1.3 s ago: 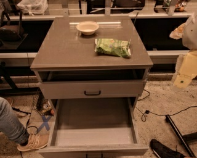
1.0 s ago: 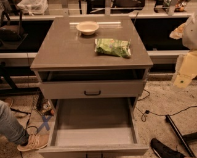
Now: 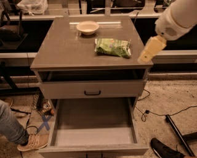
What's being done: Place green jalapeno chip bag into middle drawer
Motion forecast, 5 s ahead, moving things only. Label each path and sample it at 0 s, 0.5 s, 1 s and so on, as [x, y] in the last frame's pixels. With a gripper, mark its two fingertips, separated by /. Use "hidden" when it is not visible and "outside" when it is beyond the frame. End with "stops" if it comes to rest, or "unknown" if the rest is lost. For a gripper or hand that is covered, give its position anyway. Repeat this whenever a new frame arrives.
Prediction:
green jalapeno chip bag: [113, 48] [113, 48] [113, 48] [113, 48] [113, 47] [114, 45] [116, 45] [123, 45] [130, 55] [130, 56] [130, 65]
robot gripper: [141, 63]/[141, 56] [125, 53]/[126, 48] [113, 50]/[116, 44] [106, 51]/[110, 43] [104, 50]/[108, 43] [106, 49]/[108, 44] [109, 44]/[111, 41] [119, 42]/[120, 39] [127, 51]/[127, 47] [128, 51]/[128, 47] [128, 61]/[128, 57]

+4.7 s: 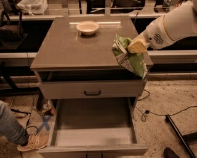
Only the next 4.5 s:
green jalapeno chip bag: [130, 56] [130, 70] [128, 83] [125, 95] [122, 108] [116, 117] [110, 126] [106, 131] [102, 135] [102, 136]
robot gripper: [128, 52]/[128, 47] [128, 66]/[128, 62] [126, 80]/[126, 75] [123, 92]/[123, 88] [120, 105]/[120, 100] [114, 114]/[114, 110] [109, 123]/[109, 119] [105, 127]/[105, 123] [100, 131]/[101, 127] [99, 132]/[99, 128]

